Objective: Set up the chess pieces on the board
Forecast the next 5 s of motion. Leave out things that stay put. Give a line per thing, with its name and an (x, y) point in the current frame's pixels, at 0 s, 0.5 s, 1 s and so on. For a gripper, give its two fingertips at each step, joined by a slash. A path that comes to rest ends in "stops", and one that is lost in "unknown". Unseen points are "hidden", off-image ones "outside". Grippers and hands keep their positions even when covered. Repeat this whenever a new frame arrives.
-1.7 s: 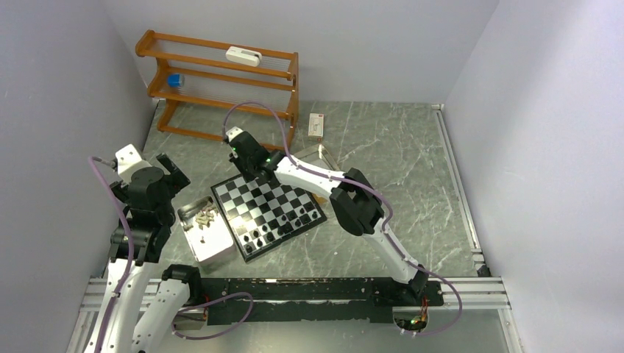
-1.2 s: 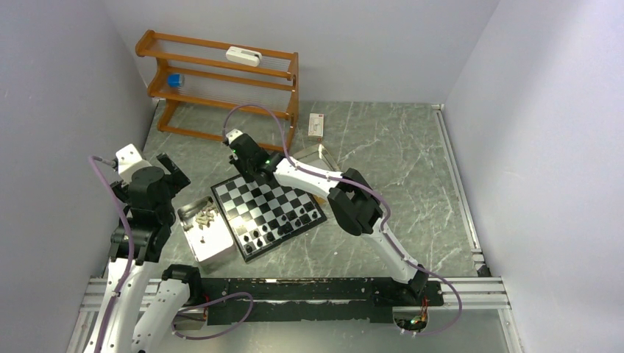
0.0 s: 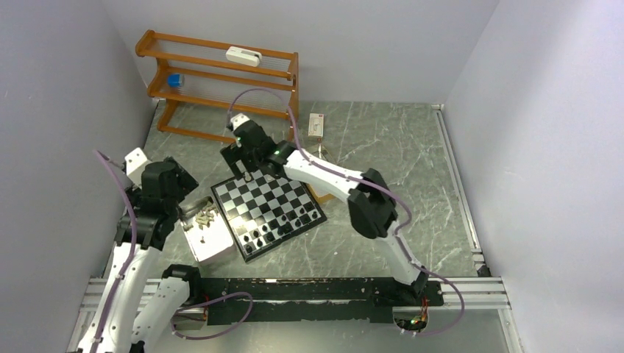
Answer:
robot's left gripper: (159, 196)/(185, 176) (197, 226)/(207, 217) (201, 228)/(207, 222) (194, 223)/(199, 217) (196, 222)/(200, 219) (196, 224)/(200, 220) (195, 223)/(199, 219) (196, 226)/(199, 223) (197, 226)/(200, 223) (196, 226)/(197, 225) (188, 200)/(189, 200)
robot's right gripper: (236, 169)/(259, 154) (262, 149)/(290, 138) (265, 152)/(293, 140) (265, 154)/(292, 141) (265, 155)/(292, 142) (265, 155)/(292, 142) (265, 156)/(292, 143) stops

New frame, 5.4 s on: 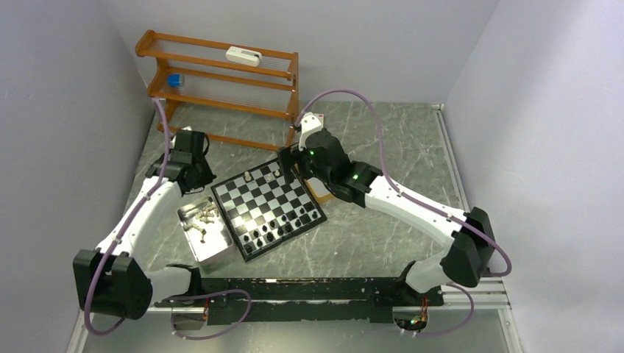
robot's left gripper: (207, 179)/(208, 179) (225, 185)/(226, 184) (225, 191)/(226, 191) (226, 194)/(227, 194) (224, 195)/(228, 194) (223, 194)/(229, 193) (215, 181)/(224, 179) (196, 208)/(205, 201) (191, 228)/(196, 223) (194, 232)/(200, 226) (198, 230)/(201, 226)

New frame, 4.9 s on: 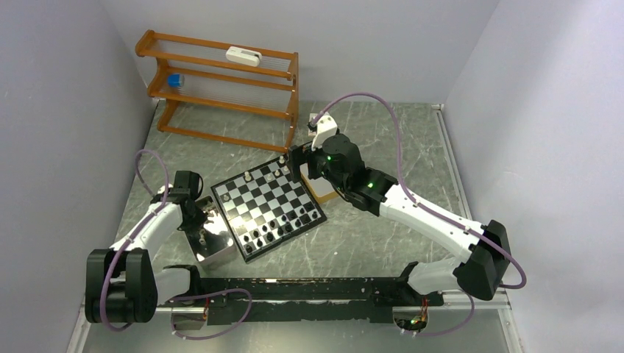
tall white chess piece: hidden hidden hidden (230, 184) (256, 181) (262, 182) (262, 177) (262, 170) (262, 168) (256, 172) (255, 173)
robot's left gripper: (197, 230)/(201, 226) (198, 230)/(202, 226) (197, 215)/(198, 213) (219, 181)/(221, 180) (260, 184)/(261, 185) (262, 185)/(263, 186) (261, 184)/(264, 186) (249, 180)/(268, 194) (214, 181)/(241, 179) (178, 177)/(209, 170) (170, 181)/(201, 172)
robot's right gripper: (288, 161)/(315, 150) (287, 162)/(314, 150) (287, 162)/(314, 151) (277, 163)/(298, 155) (261, 170)/(268, 166) (259, 180)/(264, 178) (261, 179)/(262, 179) (262, 164)/(264, 163) (260, 156)/(262, 155) (254, 165)/(256, 164) (256, 170)/(258, 168)

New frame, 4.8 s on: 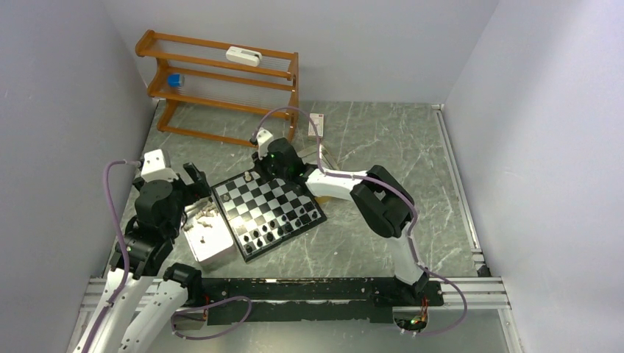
robot's left gripper: (172, 181)/(203, 172) (169, 181)/(201, 172) (169, 181)/(200, 172) (169, 181)/(200, 172) (169, 181)/(200, 172) (169, 181)/(200, 172) (182, 201)/(206, 186) (196, 221)/(204, 212) (201, 224)/(205, 218) (206, 228)/(211, 220) (207, 225)/(210, 220)
robot's right gripper: (255, 168)/(257, 166) (255, 170)/(257, 168) (252, 170)/(254, 168) (252, 170)/(254, 168) (252, 170)/(255, 168) (249, 173)/(259, 165) (245, 157)/(268, 142) (267, 156)/(292, 143) (271, 161)/(295, 147) stops

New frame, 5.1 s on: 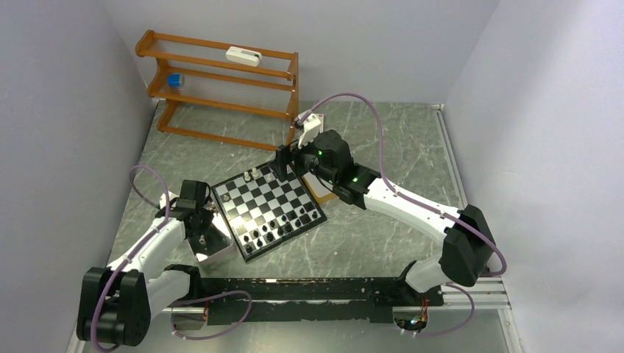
small white chess pawn: hidden (208, 207) (224, 184) (242, 179) (251, 182) (258, 181) (263, 176) (267, 171) (265, 169) (260, 174) (259, 179)
robot's left gripper: (208, 224)/(210, 221) (202, 217)/(203, 216) (214, 183)/(215, 183) (254, 190)/(254, 190) (256, 190)/(256, 190) (256, 190)/(256, 190) (256, 190)/(256, 190) (252, 189)/(252, 189) (222, 177)/(222, 177) (205, 176)/(206, 176) (203, 176)/(204, 176)
robot's right gripper: (269, 162)/(293, 148) (266, 163)/(289, 151) (263, 159)/(280, 151) (255, 166)/(260, 163) (252, 174)/(256, 172) (251, 176)/(255, 173) (253, 177)/(255, 176) (260, 169)/(261, 169) (263, 167)/(264, 166) (257, 180)/(258, 178) (258, 178)/(259, 177)

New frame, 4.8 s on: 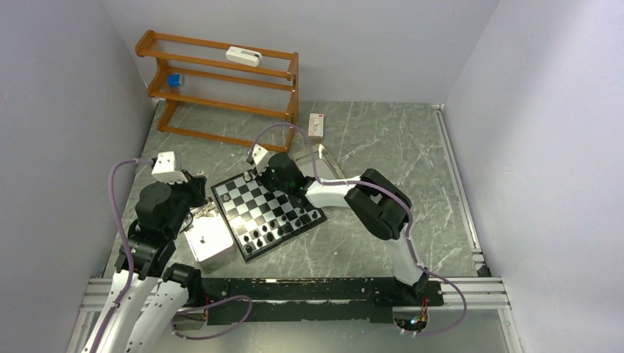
robot's left gripper: (203, 176)/(204, 176) (202, 176)/(203, 176) (202, 177)/(203, 177) (202, 177)/(203, 177) (204, 178)/(205, 178) (242, 187)/(243, 187) (256, 190)/(256, 190) (265, 189)/(266, 189) stops
robot's right gripper: (258, 177)/(259, 176) (258, 178)/(259, 177) (256, 177)/(257, 176) (257, 179)/(260, 176) (256, 177)/(264, 170) (261, 148)/(270, 143) (264, 177)/(271, 176) (278, 168)/(286, 165) (270, 183)/(275, 183) (263, 187)/(267, 187) (261, 186)/(264, 186)

